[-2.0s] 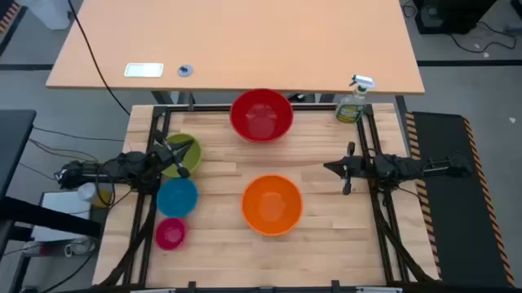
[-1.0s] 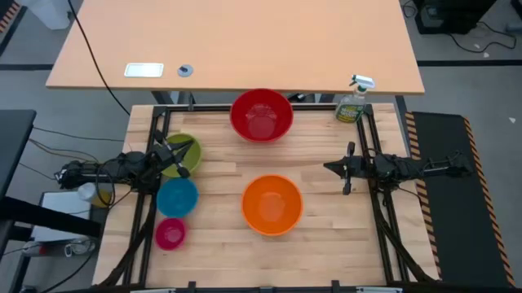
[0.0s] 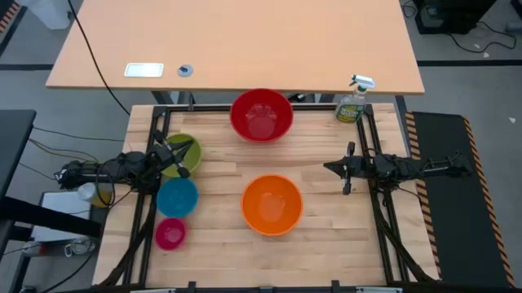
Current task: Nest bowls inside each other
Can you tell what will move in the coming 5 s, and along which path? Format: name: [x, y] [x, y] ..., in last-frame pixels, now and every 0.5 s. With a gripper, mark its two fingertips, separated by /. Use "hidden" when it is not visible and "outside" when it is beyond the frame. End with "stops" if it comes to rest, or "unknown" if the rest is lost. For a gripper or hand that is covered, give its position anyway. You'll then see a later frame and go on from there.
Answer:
orange bowl: [272, 205] [272, 205] [272, 205] [272, 205] [272, 205] [272, 205] [272, 205] [272, 205] [268, 194] [264, 183] [260, 151]
robot's left gripper: [193, 140]/[194, 141] [193, 140]/[193, 141] [165, 126]/[165, 127] [173, 112]/[173, 112] [170, 99]/[169, 99] [197, 111]/[197, 112] [214, 136]/[218, 140] [218, 151]/[224, 159] [218, 153]/[224, 160] [218, 155]/[222, 163] [212, 149]/[216, 155]
robot's right gripper: [323, 165]/[324, 165] [325, 157]/[325, 157] [333, 132]/[333, 131] [295, 117]/[295, 117] [285, 120]/[285, 120] [277, 145]/[277, 145] [281, 176]/[283, 170] [278, 188]/[281, 177] [280, 189]/[281, 185] [282, 185]/[282, 185] [268, 130]/[268, 130]

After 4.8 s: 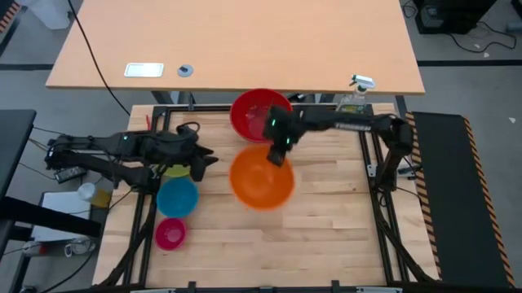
orange bowl: [262, 177] [257, 112] [259, 117] [262, 121] stops
green bowl: [178, 155] [178, 155] [178, 155] [178, 155] [178, 155] [178, 155] [178, 155] [177, 155] [185, 150] [228, 125] [254, 115]
robot's left gripper: [213, 151]/[218, 158] [213, 149]/[217, 155] [213, 147]/[217, 153] [213, 147]/[218, 153] [213, 147]/[217, 153] [208, 154]/[214, 159] [199, 159]/[206, 165] [200, 159]/[206, 166] [201, 165]/[201, 165] [225, 134]/[225, 134] [253, 139]/[253, 139]
robot's right gripper: [269, 160]/[270, 159] [274, 100]/[275, 99] [276, 106]/[276, 106] [277, 109]/[278, 109] [275, 110]/[280, 106] [278, 103]/[283, 98] [282, 92]/[287, 87] [279, 96]/[284, 90] [278, 98]/[282, 92] [289, 92]/[294, 86] [309, 84]/[315, 79]

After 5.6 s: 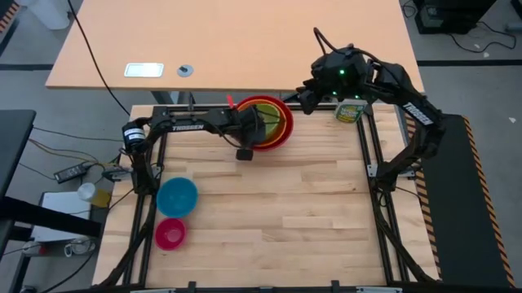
blue bowl: [177, 198] [177, 198] [177, 198] [176, 198] [178, 199] [197, 192] [247, 129] [259, 126] stops
robot's left gripper: [257, 138]/[257, 141] [255, 128]/[256, 138] [215, 168]/[214, 177] [196, 182]/[190, 191] [193, 184]/[187, 191] [201, 174]/[201, 174] [237, 113]/[237, 114] [248, 117]/[248, 117] [237, 98]/[242, 108] [205, 175]/[201, 186] [179, 214]/[174, 224]
robot's right gripper: [296, 90]/[302, 84] [297, 88]/[303, 82] [295, 91]/[301, 86] [281, 104]/[286, 99] [279, 105]/[284, 100] [285, 103]/[290, 97] [290, 100]/[295, 95] stops

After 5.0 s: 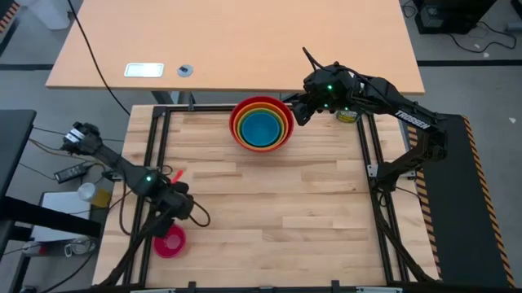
small pink bowl: [170, 241] [170, 241] [170, 241] [190, 225] [229, 170] [257, 131] stops
robot's left gripper: [179, 214]/[174, 224] [179, 218]/[175, 228] [177, 225]/[175, 231] [187, 218]/[187, 218] [226, 149]/[227, 149] [255, 122]/[255, 122] [255, 116]/[258, 121] [247, 110]/[252, 118] [224, 143]/[227, 149] [206, 141]/[209, 145] [205, 148]/[206, 149]
robot's right gripper: [292, 103]/[297, 99] [291, 103]/[297, 98] [291, 103]/[297, 98] [290, 101]/[295, 96] [296, 106]/[301, 101] [292, 119]/[297, 114] [297, 121]/[302, 116] [308, 118]/[314, 114] [309, 134]/[310, 131] [327, 133]/[327, 131] [328, 139]/[328, 138]

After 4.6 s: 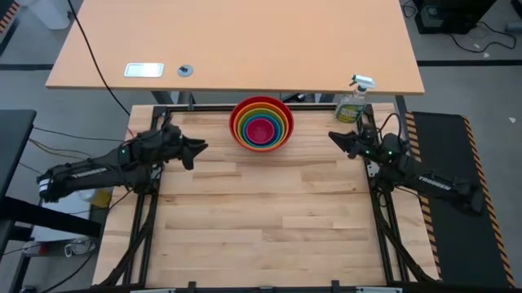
robot's left gripper: [205, 141]/[208, 144] [204, 149]/[205, 149] stops

